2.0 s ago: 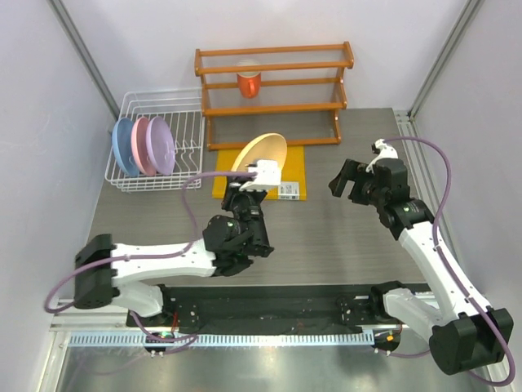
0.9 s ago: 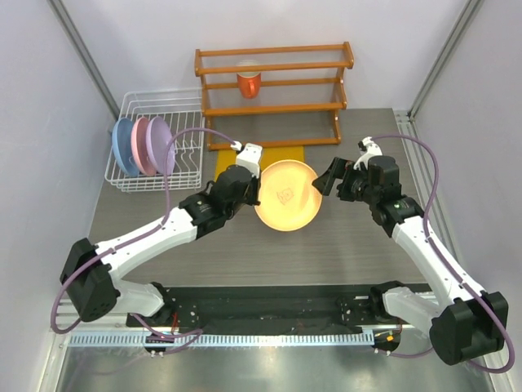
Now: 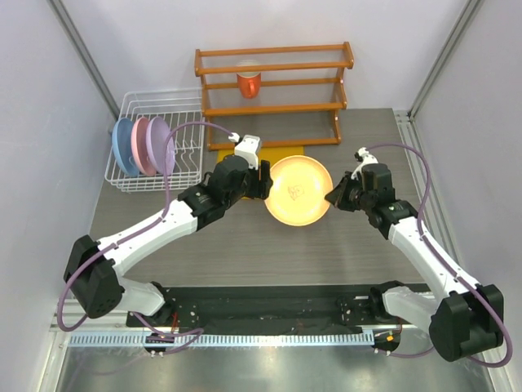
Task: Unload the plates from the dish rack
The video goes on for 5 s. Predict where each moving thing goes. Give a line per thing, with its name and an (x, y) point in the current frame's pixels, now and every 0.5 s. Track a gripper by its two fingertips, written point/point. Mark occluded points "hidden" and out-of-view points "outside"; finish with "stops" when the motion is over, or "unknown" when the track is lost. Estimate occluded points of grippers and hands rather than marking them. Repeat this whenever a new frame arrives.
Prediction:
yellow plate: (299, 190) (332, 184) (342, 194) stops
purple plate: (161, 146) (161, 146) (161, 146) (161, 146) (161, 146) (161, 146) hidden hidden (197, 128) (254, 161) (288, 173)
robot's left gripper: (255, 177)/(271, 181) (229, 170)/(258, 174) (212, 170)/(240, 170) (175, 151)/(203, 146) (149, 143)/(177, 140) (143, 148)/(160, 147) (148, 147)/(149, 147) (147, 140)/(148, 140) (164, 131)/(165, 131) (226, 163)/(228, 163) (259, 175)/(261, 175)
robot's right gripper: (328, 197)/(328, 197) (360, 197)/(360, 197) (366, 208)/(367, 209) (364, 196)/(381, 208) (364, 192)/(382, 204) (362, 194)/(377, 205) (361, 194)/(376, 204) (361, 194)/(376, 204) (360, 187)/(378, 199) (324, 176)/(341, 183) (311, 179)/(325, 184)

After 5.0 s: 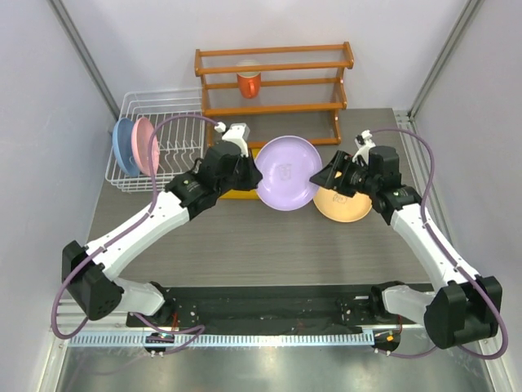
purple plate: (288, 173) (302, 172) (332, 182) (341, 190) (342, 194) stops
pink plate: (145, 146) (145, 146) (145, 146) (145, 146) (145, 146) (145, 146) (145, 146) (145, 145) (142, 139) (171, 136) (199, 141)
robot's left gripper: (260, 175)/(261, 175) (254, 179)/(271, 180) (217, 177)/(246, 178) (175, 168)/(208, 168) (148, 166)/(179, 162) (136, 158)/(164, 154) (133, 154)/(150, 151) (136, 154)/(137, 154) (131, 146)/(131, 146) (138, 145)/(138, 145) (166, 151)/(166, 151)
robot's right gripper: (311, 179)/(325, 184) (324, 186)/(324, 186) (361, 198)/(361, 198) (361, 208)/(362, 208) (357, 202)/(370, 214) (367, 186)/(384, 199) (364, 191)/(380, 204) (363, 191)/(380, 204) (363, 191)/(379, 204) (365, 188)/(382, 201) (352, 182)/(369, 193)

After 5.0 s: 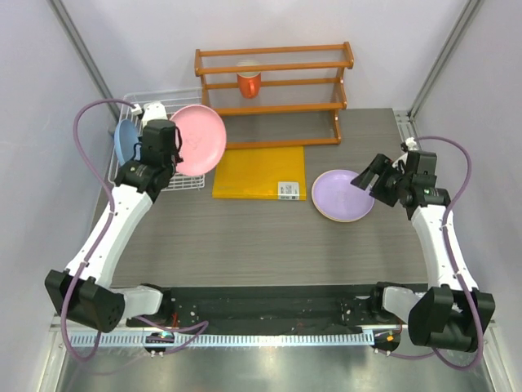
pink plate: (197, 140) (250, 165) (279, 182) (290, 184) (321, 181) (340, 182) (342, 187) (343, 192) stops
robot's left gripper: (166, 151)/(166, 151) (221, 173)/(221, 173) (248, 186)/(249, 186) (252, 185)/(258, 185) (218, 177)/(243, 178) (181, 172)/(208, 172) (152, 165)/(179, 163) (107, 158)/(133, 151) (106, 162)/(127, 156) (112, 149)/(126, 144) (116, 149)/(120, 148)
robot's right gripper: (352, 182)/(369, 193) (318, 178)/(335, 184) (307, 182)/(323, 187) (316, 193)/(316, 193) (354, 189)/(355, 189) (362, 200)/(362, 200) (360, 198)/(366, 203) (366, 190)/(381, 201) stops

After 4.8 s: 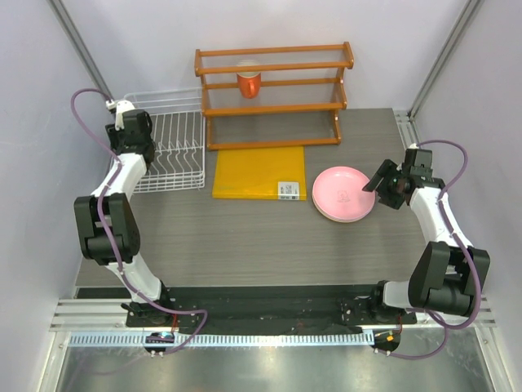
blue plate: hidden (127, 144) (130, 138) (161, 125) (233, 159) (268, 179) (283, 188) (283, 188) (302, 181) (336, 177) (343, 183)
robot's left gripper: (112, 149)/(123, 146) (116, 152)/(117, 151) (120, 140)/(121, 140) (138, 132)/(138, 131) (201, 159)/(202, 159) (245, 183)/(246, 183) (252, 184)/(253, 184) (254, 185)/(254, 185) (239, 182)/(262, 183) (208, 190)/(240, 190) (196, 192)/(228, 190)
robot's right gripper: (364, 189)/(379, 200) (364, 189)/(379, 200) (363, 189)/(378, 200) (362, 185)/(377, 196) (326, 173)/(343, 179) (309, 180)/(325, 184) (312, 190)/(318, 191) (309, 193)/(313, 194) (317, 194)/(317, 195) (361, 193)/(362, 193) (365, 200)/(365, 200)

